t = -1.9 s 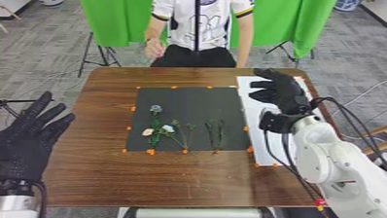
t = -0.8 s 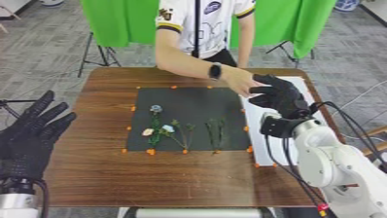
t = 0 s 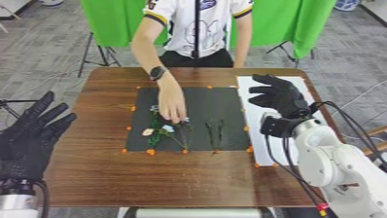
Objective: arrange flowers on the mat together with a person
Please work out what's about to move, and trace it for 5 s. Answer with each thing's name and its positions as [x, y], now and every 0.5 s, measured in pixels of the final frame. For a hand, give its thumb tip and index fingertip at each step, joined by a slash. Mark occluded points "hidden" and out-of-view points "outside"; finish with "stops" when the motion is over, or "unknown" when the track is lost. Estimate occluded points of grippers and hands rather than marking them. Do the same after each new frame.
pink flower head: hidden hidden hidden [304, 98] [304, 98] [304, 98] hidden hidden hidden hidden [214, 105]
left black-gloved robot hand: [76, 115]/[67, 105] [76, 116]/[68, 106] [77, 116]/[68, 107] [78, 116]/[70, 107] [79, 114]/[71, 104] [82, 111]/[74, 101] stops
right black-gloved robot hand: [249, 101]/[250, 90] [249, 101]/[250, 90] [261, 94]/[261, 84] [286, 91]/[283, 73] [300, 94]/[294, 90] [303, 101]/[298, 102] [300, 101]/[294, 102] [300, 101]/[295, 104] [283, 98]/[278, 99] [242, 93]/[237, 93] [217, 103]/[214, 103]
human hand with wristwatch on the left: [179, 118]/[184, 120] [172, 44]/[171, 49] [160, 68]/[156, 71] stops

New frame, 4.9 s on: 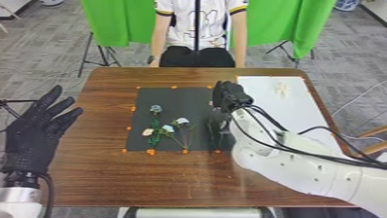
pink flower head: [214, 104] [213, 109] [212, 114] [211, 119] stops
white daisy flower head: [282, 90] [282, 90] [282, 90] [282, 90] [282, 90] [282, 90] [282, 90] [282, 90] hidden [232, 130] [231, 133]
left black-gloved robot hand: [82, 110]/[73, 99] [81, 111]/[72, 101] [80, 112]/[72, 103] [79, 114]/[71, 104] [79, 116]/[70, 106] [78, 119]/[70, 108] stops
right black-gloved robot hand: [218, 104]/[213, 105] [216, 99]/[214, 98] [214, 95]/[215, 91] [213, 91]/[215, 84] [229, 101]/[230, 91] [244, 112]/[246, 99] [244, 111]/[245, 98] stops
human hand with wristwatch on the left: [158, 68]/[155, 72] [158, 68]/[155, 72] [158, 68]/[155, 72] [158, 68]/[155, 72] [164, 64]/[161, 69] [170, 59]/[167, 66] [218, 73]/[221, 75] [266, 87]/[274, 85] [254, 103]/[262, 101] [226, 122]/[233, 121] [203, 101]/[206, 100]

